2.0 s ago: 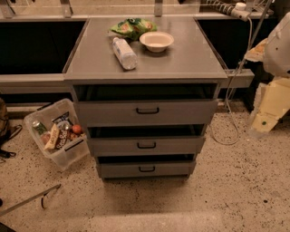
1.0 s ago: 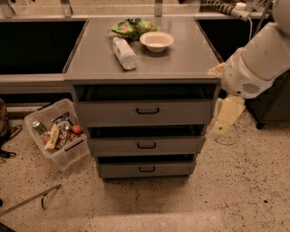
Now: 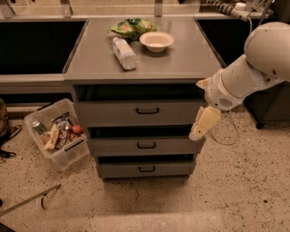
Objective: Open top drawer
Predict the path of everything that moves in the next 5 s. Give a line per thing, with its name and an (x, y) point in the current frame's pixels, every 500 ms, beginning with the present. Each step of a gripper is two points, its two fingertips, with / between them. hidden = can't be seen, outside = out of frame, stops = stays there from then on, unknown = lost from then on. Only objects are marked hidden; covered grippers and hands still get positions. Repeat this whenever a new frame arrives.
robot gripper: (197, 84)/(193, 138) (188, 86)/(185, 137) (176, 87)/(175, 134) (173, 88)/(172, 134) (168, 91)/(169, 135) (166, 95)/(169, 139) (165, 101)/(172, 145) (160, 93)/(167, 137) (156, 93)/(164, 136) (155, 96)/(164, 138) (157, 97)/(164, 140)

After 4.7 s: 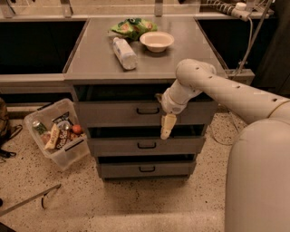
gray top drawer: (146, 108) (147, 109) (147, 112) (147, 116) (148, 119) (148, 121) (148, 122) (148, 124) (149, 127) (149, 130) (149, 132)
robot gripper: (155, 96)/(164, 138) (157, 98)/(165, 141) (160, 103)/(167, 146) (161, 109)/(168, 153) (160, 114)/(168, 159) (160, 118)/(168, 163) (159, 120)/(167, 167) (159, 125)/(168, 174) (161, 131)/(169, 182) (162, 137)/(170, 190) (167, 143)/(174, 201)

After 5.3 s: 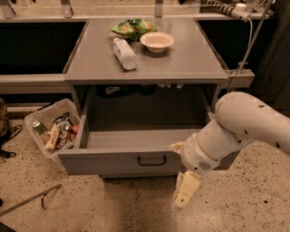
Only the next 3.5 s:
gray top drawer: (149, 132) (149, 132) (149, 132) (149, 134) (149, 137) (149, 143) (150, 148) (150, 148)
robot gripper: (170, 147)/(177, 208) (167, 143)/(172, 202) (163, 140)/(167, 197) (163, 144)/(168, 202) (162, 149)/(169, 206) (162, 160)/(168, 219) (162, 170)/(166, 230) (162, 170)/(166, 230)

